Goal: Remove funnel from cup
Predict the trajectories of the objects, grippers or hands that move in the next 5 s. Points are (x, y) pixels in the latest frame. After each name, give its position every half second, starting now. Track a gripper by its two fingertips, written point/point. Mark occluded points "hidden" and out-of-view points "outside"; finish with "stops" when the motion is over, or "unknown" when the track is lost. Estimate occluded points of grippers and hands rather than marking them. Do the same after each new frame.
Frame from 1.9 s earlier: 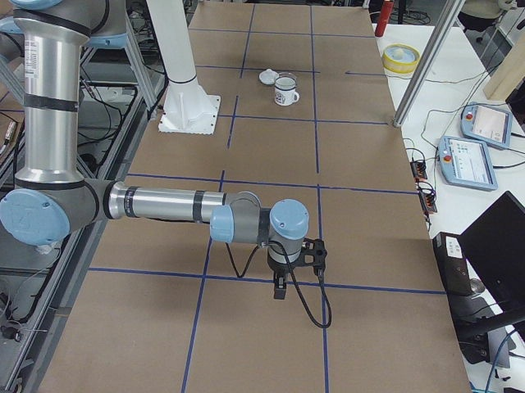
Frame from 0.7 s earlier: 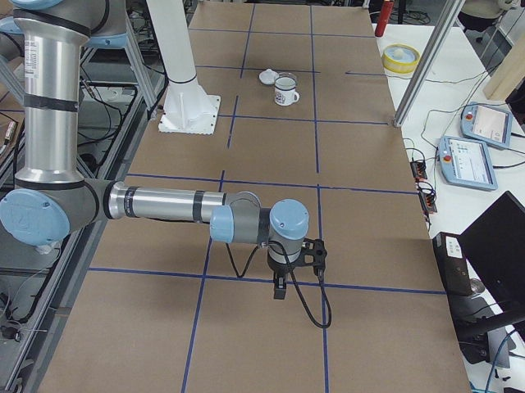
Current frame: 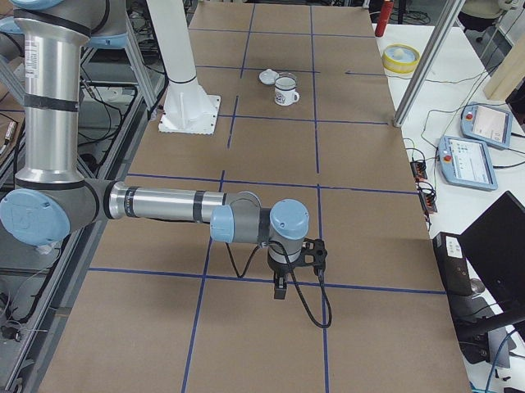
clear funnel: (286, 81) (286, 81) (286, 81) (286, 81) (286, 82) (286, 80) (287, 69) (298, 60) (328, 54) (335, 60) (340, 68)
robot's left gripper: outside (321, 12)/(319, 17) (301, 51)/(303, 56) (290, 76)/(294, 85) (287, 83)/(290, 93) (288, 88)/(289, 92) (284, 80)/(284, 81) (297, 58)/(297, 59) (332, 49)/(333, 49) (358, 55)/(359, 55) (356, 65)/(356, 65)

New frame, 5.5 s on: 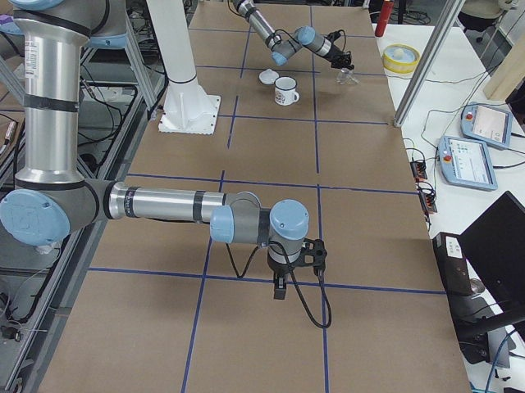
robot's left gripper: (350, 71)/(351, 70) (345, 69)/(355, 64) (317, 56)/(325, 58) (296, 51)/(298, 59) (276, 68)/(275, 77) (272, 70)/(270, 79) (272, 70)/(269, 79) (272, 70)/(270, 79) (271, 73)/(270, 78) (269, 72)/(269, 75) (269, 70)/(268, 73)

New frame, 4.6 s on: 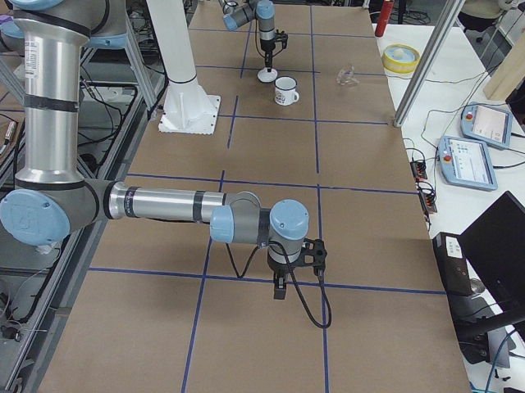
robot's left gripper: (269, 71)/(268, 75) (269, 71)/(268, 72) (270, 71)/(270, 72) (271, 65)/(270, 73) (268, 67)/(267, 77) (265, 71)/(265, 80) (264, 73)/(263, 81) (264, 73)/(263, 82) (264, 76)/(264, 82) (265, 75)/(265, 79) (277, 59)/(277, 62)

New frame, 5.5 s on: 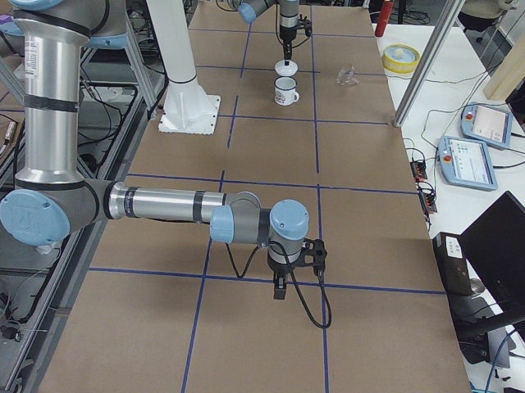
white cup lid: (286, 68) (286, 72) (286, 77) stops
robot's left gripper: (284, 63)/(285, 67) (288, 72)/(289, 76) (286, 75)/(286, 79) (284, 76)/(284, 80) (284, 76)/(284, 80) (283, 77)/(284, 81) (284, 71)/(286, 80) (302, 43)/(302, 52) outside/(318, 4) outside outside

